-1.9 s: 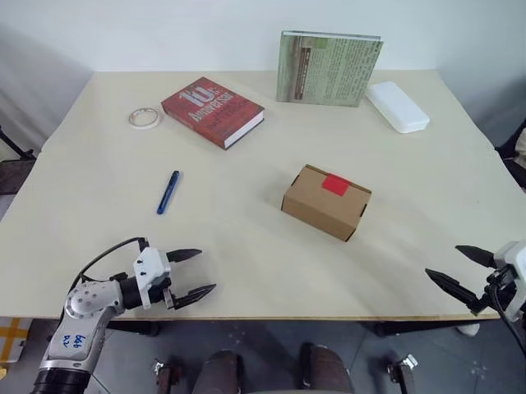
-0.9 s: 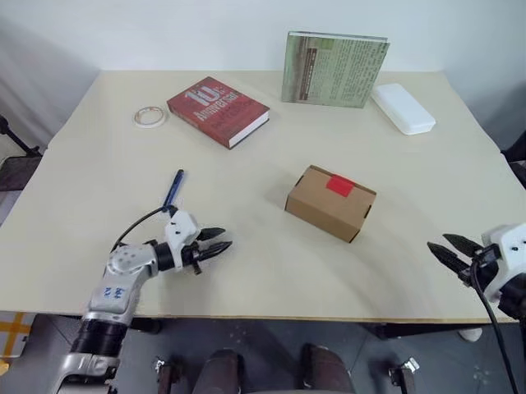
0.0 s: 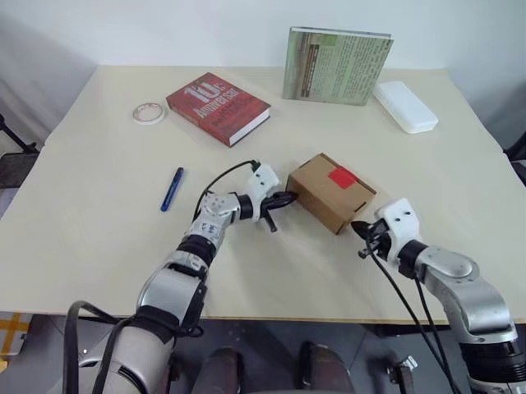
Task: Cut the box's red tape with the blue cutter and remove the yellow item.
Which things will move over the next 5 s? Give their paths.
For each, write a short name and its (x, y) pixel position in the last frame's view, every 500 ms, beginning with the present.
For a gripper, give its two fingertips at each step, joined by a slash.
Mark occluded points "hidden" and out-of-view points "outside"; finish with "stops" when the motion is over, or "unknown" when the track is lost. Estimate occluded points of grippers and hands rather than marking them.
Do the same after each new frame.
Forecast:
cardboard box with red tape: (331, 193) (332, 190) (331, 189) (324, 185) (328, 186) (327, 186) (324, 183) (325, 194) (322, 211) (327, 216) (336, 220)
blue cutter: (172, 189) (171, 189) (171, 189) (168, 190) (168, 190) (169, 189) (161, 192) (159, 193) (159, 192) (163, 191) (168, 189)
left gripper: (297, 195)/(297, 197) (271, 179)/(272, 181) (266, 165)/(267, 167) (282, 166)/(283, 167) (305, 198)/(305, 200) (268, 163)/(269, 166) (291, 178)/(291, 180) (299, 191)/(299, 193) (301, 227)/(301, 230) (288, 197)/(288, 200) (300, 190)/(300, 192)
right gripper: (353, 222)/(351, 223) (362, 226)/(360, 227) (361, 213)/(360, 214) (346, 209)/(345, 212) (335, 222)/(334, 225) (375, 219)/(373, 222) (369, 175)/(367, 178) (356, 189)/(355, 191) (341, 191)/(341, 194) (379, 152)/(378, 154) (371, 209)/(370, 212)

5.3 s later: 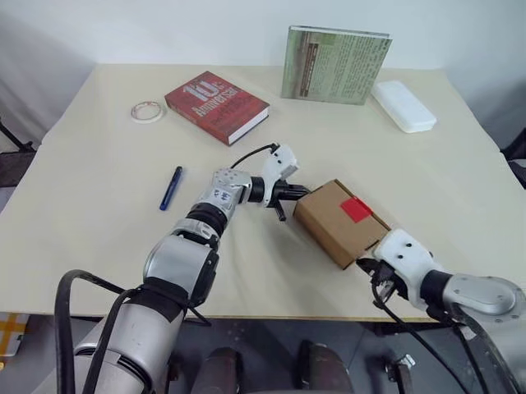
cardboard box with red tape: (341, 223) (335, 221) (332, 221) (328, 219) stops
blue cutter: (171, 188) (172, 188) (174, 187) hidden (168, 190) (169, 190) (168, 190) (168, 191) (165, 190) (177, 196) (191, 213)
left gripper: (311, 191)/(311, 194) (301, 194)/(301, 196) (286, 185)/(286, 187) (248, 158)/(249, 161) (164, 164)/(188, 174) (138, 179)/(169, 189) (153, 186)/(181, 193) (161, 193)/(186, 196) (160, 197)/(170, 200) (169, 207)/(172, 210) (181, 223)/(184, 227)
right gripper: (358, 259)/(356, 262) (358, 255)/(357, 258) (384, 239)/(382, 242) (427, 196)/(425, 199) (419, 183)/(397, 197) (415, 176)/(390, 201) (410, 176)/(385, 206) (410, 173)/(382, 204) (409, 166)/(382, 199) (387, 148)/(361, 187) (370, 143)/(346, 184)

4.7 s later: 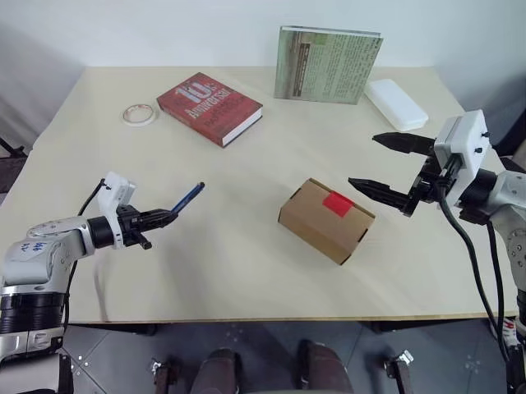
cardboard box with red tape: (326, 220) (327, 220) (319, 218) stops
blue cutter: (186, 200) (195, 221) (185, 223) (185, 229) (186, 234) (191, 233) (192, 227) (194, 220) stops
left gripper: (175, 213)/(178, 216) (185, 231)/(188, 234) (168, 215)/(187, 237) (171, 227)/(183, 241) (174, 240)/(178, 245) (174, 233)/(180, 241) (167, 215)/(180, 229) (163, 195)/(181, 214) (174, 188)/(191, 208) (168, 209)/(179, 232) (167, 208)/(182, 227)
right gripper: (372, 138)/(348, 179) (369, 147)/(345, 187) (368, 149)/(344, 189) (359, 147)/(336, 188) (350, 144)/(328, 187) (334, 149)/(314, 194) (325, 156)/(307, 200) (318, 161)/(301, 205) (319, 160)/(301, 203) (321, 163)/(302, 206) (305, 169)/(291, 216)

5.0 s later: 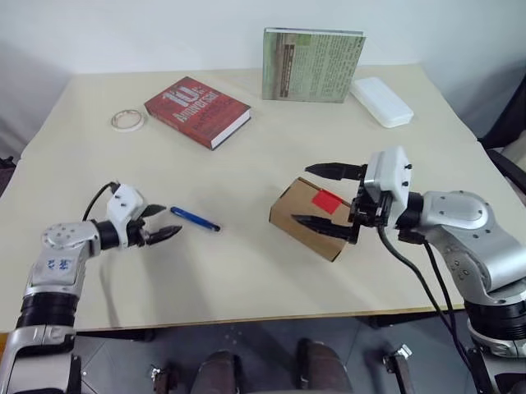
blue cutter: (196, 219) (194, 220) (191, 221) (202, 216) (201, 212) (207, 236) (204, 246) (202, 256) stops
left gripper: (167, 208)/(182, 227) (178, 185)/(193, 202) (171, 208)/(179, 231) (184, 203)/(190, 224) (187, 213)/(188, 216) (193, 240)/(193, 245) (185, 240)/(189, 256) (176, 240)/(186, 267) (161, 231)/(176, 257) (153, 208)/(173, 235) (161, 216)/(182, 244)
right gripper: (305, 169)/(291, 216) (291, 181)/(281, 229) (292, 179)/(282, 227) (293, 176)/(281, 222) (295, 176)/(283, 222) (294, 178)/(281, 223) (294, 180)/(282, 227) (294, 183)/(283, 230) (295, 181)/(284, 227) (314, 157)/(291, 184) (330, 166)/(304, 188)

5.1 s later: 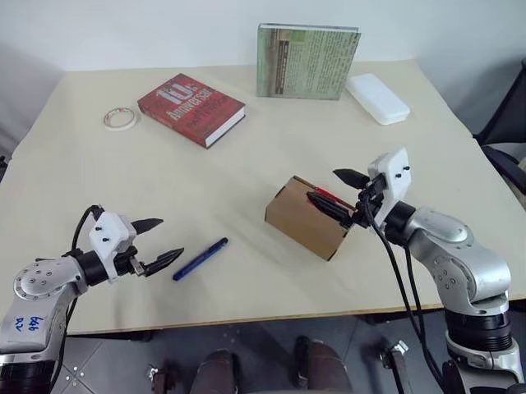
cardboard box with red tape: (311, 217) (316, 219) (321, 219) (322, 219) (321, 218) (317, 218) (316, 218) (316, 218) (317, 218) (311, 217) (310, 217)
blue cutter: (201, 259) (205, 258) (210, 256) (212, 256) (216, 258) (213, 261) (214, 263) (214, 263) (215, 260) (235, 191) (242, 175)
left gripper: (164, 220)/(184, 248) (165, 226)/(187, 254) (188, 244)/(205, 273) (200, 246)/(209, 269) (206, 260)/(207, 266) (203, 260)/(204, 268) (203, 261)/(204, 269) (203, 260)/(204, 269) (204, 259)/(205, 268) (224, 194)/(228, 200) (228, 180)/(233, 187)
right gripper: (333, 171)/(307, 193) (328, 184)/(307, 213) (321, 189)/(300, 221) (321, 186)/(299, 218) (312, 188)/(293, 220) (272, 229)/(268, 254) (242, 241)/(237, 247) (230, 252)/(227, 256) (224, 227)/(219, 232) (275, 165)/(257, 183) (251, 168)/(244, 178)

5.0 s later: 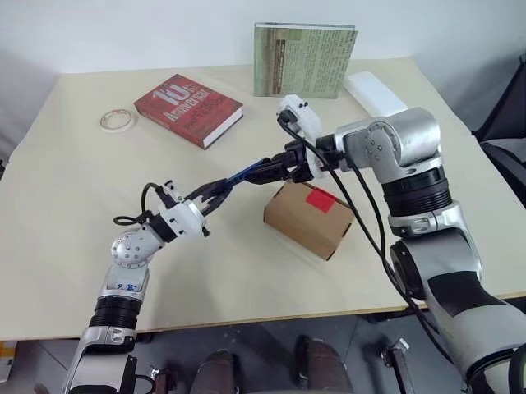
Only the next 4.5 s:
blue cutter: (242, 175) (243, 171) (244, 167) (246, 175) (246, 176) (246, 177) (242, 174) (281, 141) (341, 130) (355, 153)
left gripper: (228, 180)/(233, 187) (228, 176)/(233, 184) (228, 172)/(233, 181) (231, 179)/(236, 187) (231, 181)/(237, 189) (231, 182)/(237, 190) (210, 169)/(228, 191) (196, 170)/(216, 201) (261, 179)/(271, 196) (290, 194)/(292, 200)
right gripper: (251, 168)/(244, 178) (252, 167)/(245, 178) (254, 167)/(246, 178) (256, 169)/(246, 188) (253, 171)/(245, 185) (247, 173)/(244, 182) (251, 165)/(250, 174) (290, 135)/(288, 144) (348, 127)/(345, 135) (361, 151)/(358, 158)

